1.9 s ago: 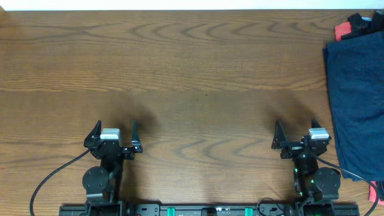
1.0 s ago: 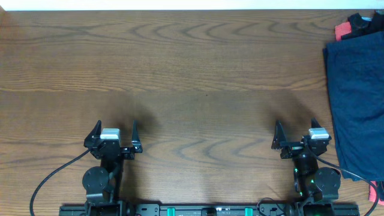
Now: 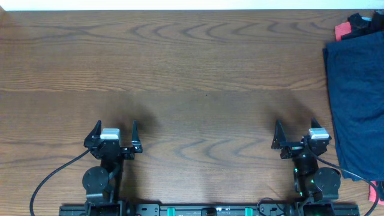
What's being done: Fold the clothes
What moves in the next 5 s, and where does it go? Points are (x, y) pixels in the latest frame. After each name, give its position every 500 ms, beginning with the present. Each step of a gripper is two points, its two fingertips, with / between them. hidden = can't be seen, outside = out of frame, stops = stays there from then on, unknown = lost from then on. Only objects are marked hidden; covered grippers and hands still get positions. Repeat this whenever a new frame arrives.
robot's right gripper: (277, 121)/(310, 119) (277, 121)/(310, 119) (277, 121)/(310, 119) (277, 121)/(310, 119) (277, 121)/(310, 119) (277, 121)/(310, 119) (277, 121)/(310, 119) (269, 122)/(294, 119) (277, 116)/(306, 112) (283, 92)/(317, 93) (282, 91)/(315, 93)

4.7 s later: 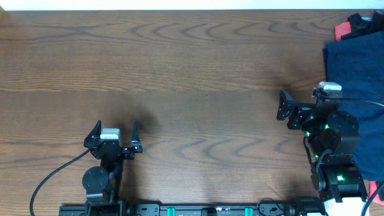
navy blue shorts: (357, 105) (357, 105) (357, 105) (357, 105) (357, 105) (357, 105) (357, 104) (356, 102) (350, 99) (337, 96) (283, 92)
robot's right gripper: (282, 91)/(315, 93) (288, 89)/(322, 93) (309, 65)/(343, 73) (319, 50)/(351, 53) (322, 65)/(347, 63) (333, 65)/(345, 64) (341, 67)/(342, 67) (341, 65)/(341, 65) (318, 46)/(318, 46) (299, 48)/(299, 48) (225, 56)/(225, 56)

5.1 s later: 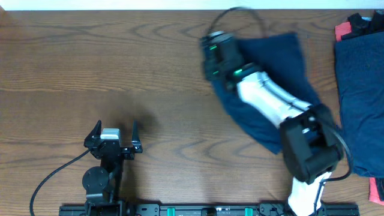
navy blue shorts: (270, 91) (237, 93) (220, 97) (213, 101) (206, 105) stops
robot's right gripper: (205, 63)/(205, 63) (159, 92)/(159, 92) (140, 112)/(147, 107) (155, 75)/(184, 65) (183, 64)/(213, 58) (190, 61)/(221, 56) (194, 61)/(225, 56) (217, 53)/(248, 51) (233, 52)/(264, 52) (276, 35)/(312, 42) (282, 68)/(321, 75)

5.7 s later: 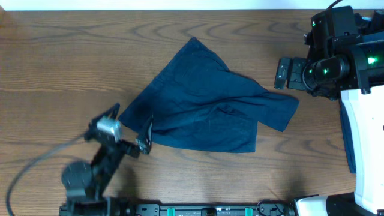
navy blue shorts: (205, 106) (205, 106) (205, 106) (204, 106) (203, 107) (203, 107) (203, 107) (203, 107) (202, 107) (203, 110) (206, 117)
robot's left gripper: (120, 103)/(152, 115) (122, 101)/(150, 101) (107, 128)/(132, 114) (118, 131)/(135, 121) (126, 127)/(129, 125) (125, 128)/(130, 125) (125, 128)/(130, 125) (125, 128)/(130, 125) (128, 132)/(129, 131) (127, 130)/(127, 129) (130, 149)/(131, 148)
robot's right gripper: (277, 79)/(315, 86) (276, 79)/(313, 86) (270, 81)/(305, 88) (266, 85)/(300, 92) (254, 108)/(275, 111) (242, 145)/(262, 148) (240, 147)/(255, 149) (243, 146)/(255, 148) (254, 148)/(254, 148) (281, 138)/(281, 138) (294, 157)/(294, 157)

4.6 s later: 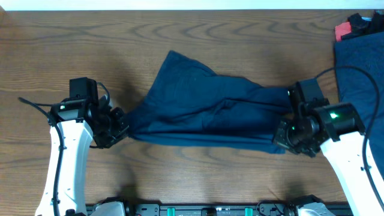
navy blue shorts: (203, 110) (207, 119) (200, 119) (192, 119) (186, 119) stops
robot's left gripper: (128, 135)/(128, 134) (131, 152)/(131, 151) (125, 143)/(126, 142) (118, 122)/(119, 121) (114, 100)/(115, 100) (118, 109)/(122, 106) stops
robot's right gripper: (284, 145)/(284, 145) (296, 158)/(296, 158) (298, 141)/(298, 141) (300, 116)/(300, 116) (296, 97)/(296, 97) (249, 123)/(273, 131) (214, 153)/(236, 144) (227, 158)/(246, 148) (227, 162)/(246, 151) (227, 160)/(241, 153) (233, 157)/(241, 154)

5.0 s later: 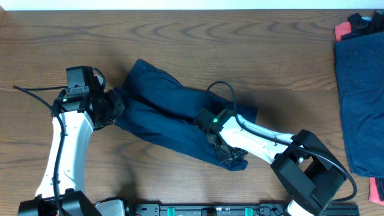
navy blue shorts: (185, 118) (186, 117) (186, 117) (179, 116) (165, 116) (156, 121) (158, 122) (159, 120) (177, 69) (167, 70) (174, 74)
robot's left gripper: (118, 111)/(122, 108) (118, 111)/(122, 108) (119, 114)/(120, 114) (109, 113)/(110, 113) (86, 102)/(86, 102) (72, 101)/(73, 101) (67, 104)/(68, 105) (67, 64)/(68, 64) (76, 20)/(77, 20) (90, 35)/(93, 33) (88, 36)/(91, 34)
robot's right gripper: (233, 157)/(241, 154) (240, 152)/(240, 152) (246, 146)/(246, 146) (250, 130)/(250, 130) (276, 113)/(276, 113) (304, 94)/(304, 94) (347, 81)/(347, 81) (350, 63)/(350, 63) (269, 25)/(269, 25) (224, 24)/(224, 24) (254, 22)/(254, 22)

